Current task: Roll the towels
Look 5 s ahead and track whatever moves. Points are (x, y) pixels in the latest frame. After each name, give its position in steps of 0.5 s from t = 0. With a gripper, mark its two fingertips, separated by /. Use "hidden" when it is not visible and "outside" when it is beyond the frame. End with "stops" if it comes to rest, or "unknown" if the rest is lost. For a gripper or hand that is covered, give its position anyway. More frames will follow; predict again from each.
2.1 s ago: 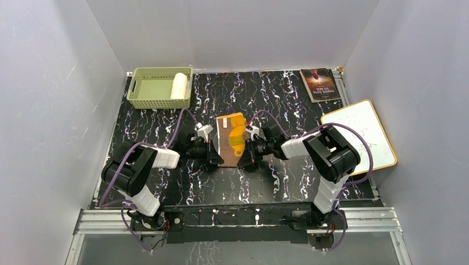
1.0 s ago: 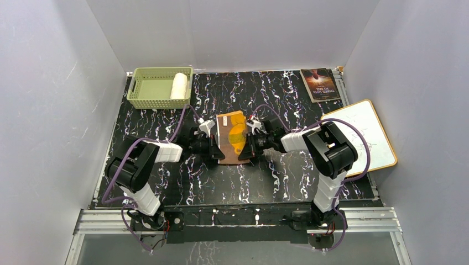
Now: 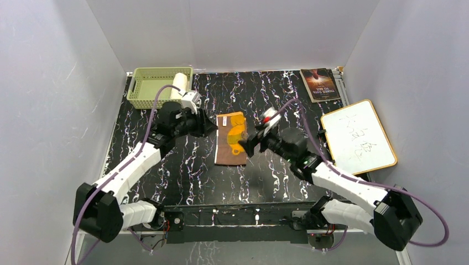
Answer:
brown and orange towel: (231, 139) (231, 139) (231, 138) (231, 138) (228, 146) (225, 150) (226, 148) (226, 146) (226, 144) (225, 143) (224, 141)
robot's left gripper: (211, 125)/(217, 126) (187, 130)/(190, 129) (189, 135)/(191, 134) (187, 134)/(190, 133) (189, 136)/(191, 135) (192, 142)/(194, 141) (195, 143)/(197, 142) (203, 146)/(204, 145) (212, 147)/(213, 146) (222, 148)/(223, 148) (214, 151)/(216, 150)
robot's right gripper: (238, 142)/(254, 127) (238, 174)/(242, 152) (230, 169)/(232, 152) (229, 162)/(231, 153) (223, 167)/(223, 165) (216, 165)/(216, 165) (218, 159)/(219, 158) (219, 154)/(219, 154) (223, 153)/(223, 153) stops

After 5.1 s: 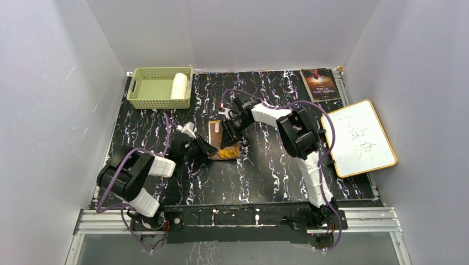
brown and orange towel: (224, 141) (226, 138) (226, 138) (226, 138) (226, 138) (226, 137) (226, 137) (226, 137) (227, 136) (228, 134) (229, 132)
robot's left gripper: (216, 150)/(217, 149) (219, 148)/(220, 148) (218, 148)/(220, 148) (219, 149)/(220, 148) (219, 148)/(220, 148) (220, 148)/(221, 147) (220, 148)/(221, 147) (219, 149)/(220, 148) (221, 152)/(223, 152) (233, 146)/(235, 146) (230, 144)/(232, 144)
robot's right gripper: (221, 148)/(224, 148) (223, 131)/(224, 130) (221, 145)/(221, 144) (233, 145)/(233, 145) (221, 125)/(222, 125) (221, 154)/(221, 154) (229, 150)/(229, 150) (232, 152)/(233, 152) (235, 148)/(236, 148) stops

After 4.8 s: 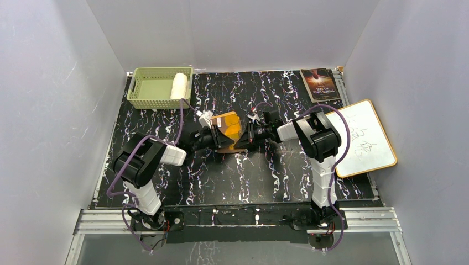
brown and orange towel: (229, 132) (229, 131) (229, 130) (230, 130) (229, 128) (228, 132) (226, 147) (219, 155) (218, 155) (220, 151) (219, 149)
robot's left gripper: (233, 141)/(234, 141) (231, 141)/(233, 141) (232, 141)/(233, 141) (232, 141)/(233, 141) (231, 144)/(232, 144) (226, 144)/(227, 144) (213, 137)/(215, 136) (208, 136)/(211, 136) (207, 140)/(210, 140) (212, 149)/(213, 149) (211, 148)/(212, 147)
robot's right gripper: (235, 147)/(236, 147) (237, 144)/(238, 144) (238, 142)/(254, 128) (241, 161)/(240, 145) (235, 146)/(235, 137) (233, 144)/(233, 142) (232, 165)/(232, 163) (216, 166)/(217, 165) (213, 165)/(214, 165) (217, 161)/(218, 161) (217, 159)/(219, 160)

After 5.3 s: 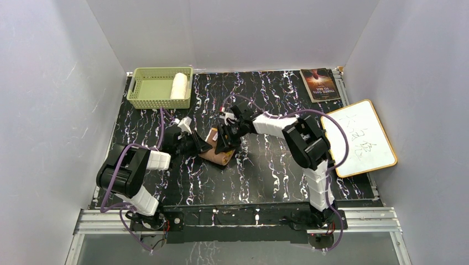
brown and orange towel: (219, 147) (218, 148) (218, 148) (218, 147) (218, 146) (224, 146) (231, 145) stops
robot's left gripper: (210, 146)/(211, 146) (212, 145)/(214, 145) (214, 145)/(215, 145) (215, 145)/(216, 145) (211, 143)/(213, 143) (198, 129)/(202, 127) (203, 134)/(207, 133) (222, 136)/(224, 135) (226, 138)/(227, 137) stops
robot's right gripper: (216, 152)/(222, 152) (209, 158)/(214, 145) (216, 168)/(216, 154) (217, 163)/(217, 157) (219, 157)/(219, 154) (225, 155)/(226, 153) (235, 149)/(235, 149) (234, 148)/(234, 148) (234, 147)/(235, 148) (231, 140)/(237, 132) (233, 156)/(236, 144)

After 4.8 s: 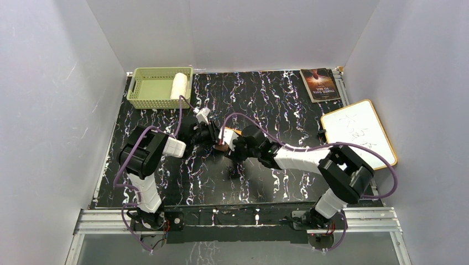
brown and orange towel: (230, 142) (230, 142) (230, 140) (219, 153) (215, 151) (215, 149) (216, 147) stops
robot's left gripper: (228, 139)/(230, 138) (229, 138)/(231, 138) (226, 137)/(227, 137) (206, 122)/(209, 122) (204, 146)/(209, 144) (208, 152)/(213, 149) (207, 146)/(219, 141) (212, 142)/(220, 139) stops
robot's right gripper: (228, 155)/(232, 145) (235, 154)/(237, 144) (236, 147)/(238, 143) (223, 160)/(225, 158) (218, 156)/(219, 155) (216, 153)/(217, 153) (216, 151)/(217, 151) (216, 149)/(218, 150) (215, 147)/(226, 143) (230, 127)/(244, 115) (216, 150)/(228, 132)

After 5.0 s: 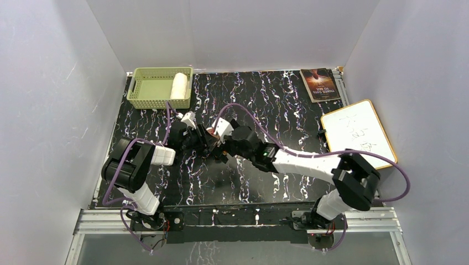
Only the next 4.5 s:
brown and orange towel: (218, 143) (218, 143) (218, 142) (220, 138) (222, 138) (225, 138) (227, 138) (228, 140) (225, 145) (201, 108)
robot's left gripper: (209, 141)/(216, 139) (209, 140)/(216, 138) (209, 140)/(217, 137) (207, 137)/(220, 133) (214, 135)/(225, 129) (218, 133)/(228, 128) (220, 134)/(230, 128) (226, 136)/(231, 130) (226, 140)/(227, 138) (202, 104)/(204, 103)
robot's right gripper: (215, 149)/(228, 131) (216, 157)/(225, 141) (219, 154)/(224, 146) (222, 146)/(225, 145) (222, 148)/(224, 147) (227, 145)/(228, 146) (228, 142)/(229, 142) (228, 145)/(228, 146) (227, 149)/(229, 150) (233, 135)/(240, 133)

